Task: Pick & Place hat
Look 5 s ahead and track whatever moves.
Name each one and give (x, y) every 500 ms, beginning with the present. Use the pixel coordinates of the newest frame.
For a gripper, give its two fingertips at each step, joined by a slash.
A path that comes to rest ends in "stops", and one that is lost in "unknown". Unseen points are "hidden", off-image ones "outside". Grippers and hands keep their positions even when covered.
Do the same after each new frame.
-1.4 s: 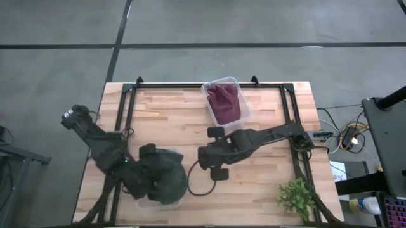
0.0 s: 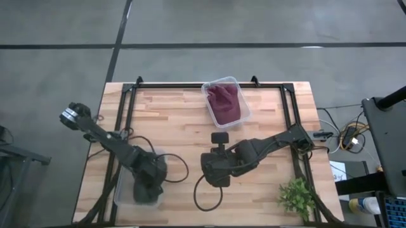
robot's left gripper: (152, 186)/(153, 188) (163, 172)/(163, 174) (148, 130)/(148, 132) (138, 124)/(137, 125) (140, 127)/(140, 129) (148, 133)/(148, 135) (146, 145)/(145, 146) (147, 145)/(146, 147) (147, 145)/(146, 147) (149, 147)/(148, 149) (150, 155)/(149, 157)
robot's right gripper: (209, 158)/(209, 156) (209, 158)/(209, 156) (222, 145)/(222, 143) (249, 127)/(249, 125) (264, 125)/(264, 124) (275, 127)/(274, 126) (283, 129)/(282, 128) (284, 135)/(283, 133) (273, 142)/(272, 141) (264, 150)/(263, 149) (263, 155)/(262, 153)

